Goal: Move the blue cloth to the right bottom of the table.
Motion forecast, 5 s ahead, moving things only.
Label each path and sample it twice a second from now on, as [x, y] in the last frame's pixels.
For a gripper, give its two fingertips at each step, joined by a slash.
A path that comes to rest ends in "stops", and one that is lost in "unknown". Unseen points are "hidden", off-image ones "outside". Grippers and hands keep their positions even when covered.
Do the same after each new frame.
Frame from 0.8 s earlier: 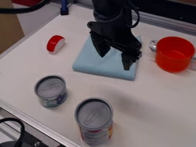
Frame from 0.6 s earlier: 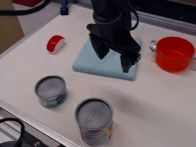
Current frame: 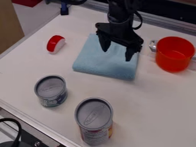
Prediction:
blue cloth: [108, 57] [108, 58] [106, 61] [104, 65] [102, 69] [108, 74] [114, 79] [121, 84] [130, 93] [142, 104] [153, 113]
black robot gripper: [105, 52]/[128, 61] [104, 50]/[116, 52] [104, 57]/[113, 58] [104, 64]/[110, 65] [103, 70]/[106, 71] [108, 75]/[111, 76] [113, 80]/[116, 80] [120, 85]/[123, 86] [129, 94]/[132, 95] [140, 107]/[143, 107] [151, 116]/[154, 116]

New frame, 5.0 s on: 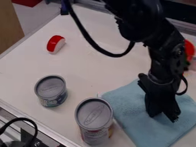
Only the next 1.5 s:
black robot gripper: [151, 116]/[154, 116] [151, 104]/[155, 106] [143, 82]/[156, 89] [123, 56]/[146, 64]

